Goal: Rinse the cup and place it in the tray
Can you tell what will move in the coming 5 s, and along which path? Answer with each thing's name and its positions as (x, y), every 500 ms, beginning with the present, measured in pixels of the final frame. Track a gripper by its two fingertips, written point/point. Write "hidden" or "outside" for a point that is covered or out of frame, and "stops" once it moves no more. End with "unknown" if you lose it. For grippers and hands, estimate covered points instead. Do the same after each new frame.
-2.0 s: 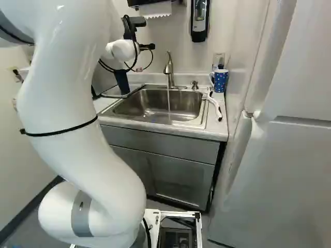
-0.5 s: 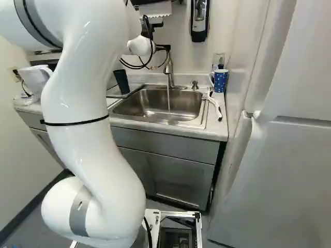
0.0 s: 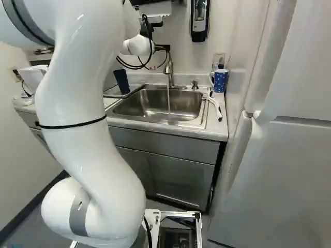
black gripper with orange fingertips: (148, 49)/(169, 49) (147, 51)/(169, 50) (147, 52)/(169, 51) (146, 53)/(169, 53) (147, 57)/(170, 56) (150, 64)/(174, 63) (152, 76)/(176, 75) (151, 87)/(175, 87) (153, 77)/(178, 77) (155, 66)/(180, 66) (156, 55)/(180, 55)

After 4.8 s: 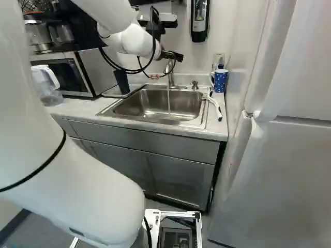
black gripper with orange fingertips: (156, 59)/(180, 59) (156, 48)/(180, 49) (156, 42)/(179, 42) (155, 36)/(177, 37) (153, 38)/(174, 38) (151, 41)/(172, 41) (150, 46)/(171, 47) (148, 52)/(169, 53) (146, 56)/(168, 56) (147, 59)/(169, 59) (148, 63)/(171, 62)

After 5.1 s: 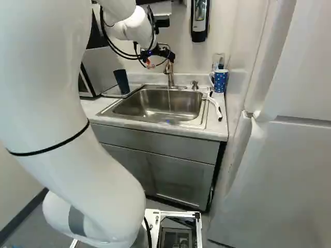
black gripper with orange fingertips: (148, 64)/(172, 63) (151, 70)/(176, 69) (152, 78)/(177, 79) (152, 77)/(177, 78) (152, 70)/(177, 71) (152, 61)/(176, 60) (152, 51)/(175, 50) (150, 48)/(173, 47) (147, 50)/(169, 49) (144, 51)/(166, 50) (144, 53)/(166, 52)

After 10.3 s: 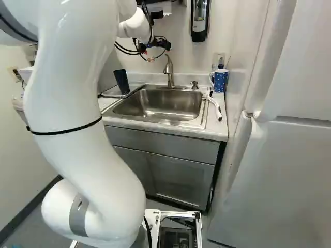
metal faucet lever: (169, 58) (169, 58) (169, 58) (169, 58) (169, 58) (169, 58) (169, 58) (170, 58) (173, 58) (178, 57) (179, 56)
black gripper with orange fingertips: (146, 54)/(168, 52) (149, 55)/(172, 53) (150, 64)/(175, 63) (151, 74)/(176, 73) (151, 84)/(176, 83) stops

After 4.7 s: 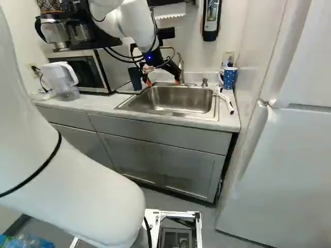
black gripper with orange fingertips: (151, 86)/(176, 85) (151, 86)/(176, 85) (151, 86)/(176, 85) (151, 86)/(176, 85) (151, 86)/(176, 85) (151, 86)/(176, 85) (151, 86)/(176, 85) (151, 88)/(176, 87) (150, 92)/(175, 91) (149, 97)/(173, 96) (147, 102)/(171, 101)

